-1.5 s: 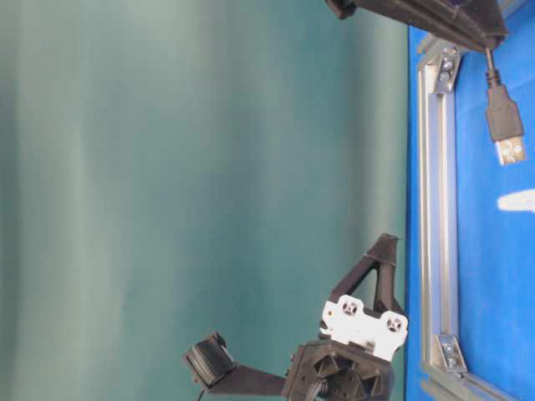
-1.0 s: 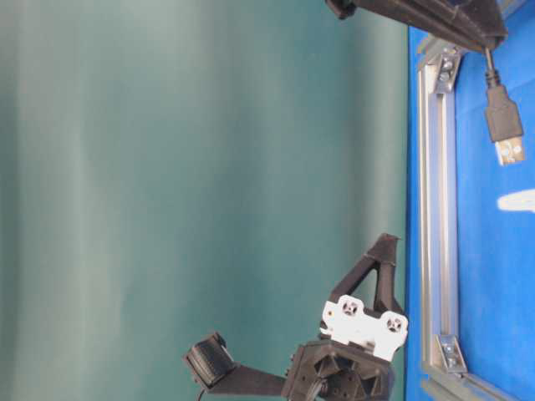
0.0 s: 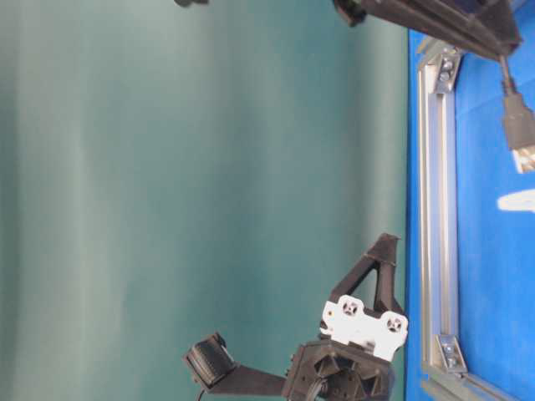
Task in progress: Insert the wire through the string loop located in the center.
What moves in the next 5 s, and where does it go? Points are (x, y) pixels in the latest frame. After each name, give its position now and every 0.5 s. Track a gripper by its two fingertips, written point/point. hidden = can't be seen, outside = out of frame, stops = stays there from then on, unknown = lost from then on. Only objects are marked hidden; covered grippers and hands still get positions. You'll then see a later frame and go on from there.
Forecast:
black USB cable: (518, 122) (524, 183) (530, 219) (530, 219) (530, 219) (530, 219) (530, 207) (529, 196) (528, 196) (526, 196) (523, 196)
left gripper: (393, 237)/(387, 235) (393, 237)/(387, 235) (395, 239)/(389, 237) (416, 253)/(409, 250) (473, 279)/(462, 273) (479, 276)/(468, 270) (504, 266)/(477, 259) (526, 258)/(487, 250) (529, 260)/(503, 252) (533, 262)/(518, 253) (533, 265)/(526, 257)
right gripper: (512, 48)/(502, 54) (526, 119)/(517, 125) (533, 181)/(523, 187) (533, 182)/(523, 188) (533, 182)/(523, 188) (533, 182)/(523, 188) (533, 182)/(523, 188) (533, 182)/(523, 188) (533, 183)/(523, 189) stops

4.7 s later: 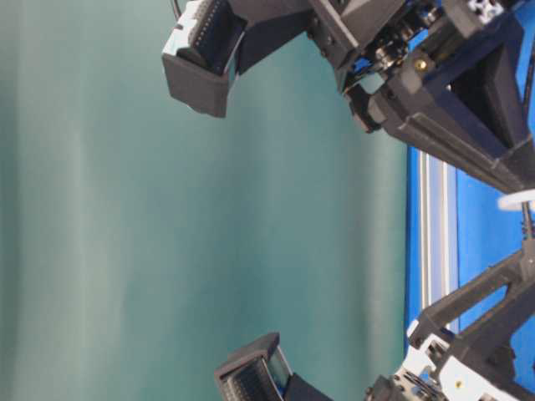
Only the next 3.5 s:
black USB cable: (526, 196) (521, 196) (518, 200) (516, 208) (519, 212) (506, 276) (512, 314) (522, 344)
left gripper: (533, 263)/(525, 254) (533, 267)/(527, 260) (533, 268)/(527, 263) (533, 267)/(527, 262) (533, 270)/(531, 265) outside outside outside
right gripper: (532, 185)/(522, 190) (529, 186)/(517, 192) (529, 181)/(511, 194) (533, 167)/(501, 195) (533, 164)/(503, 194) (533, 162)/(505, 193) stops

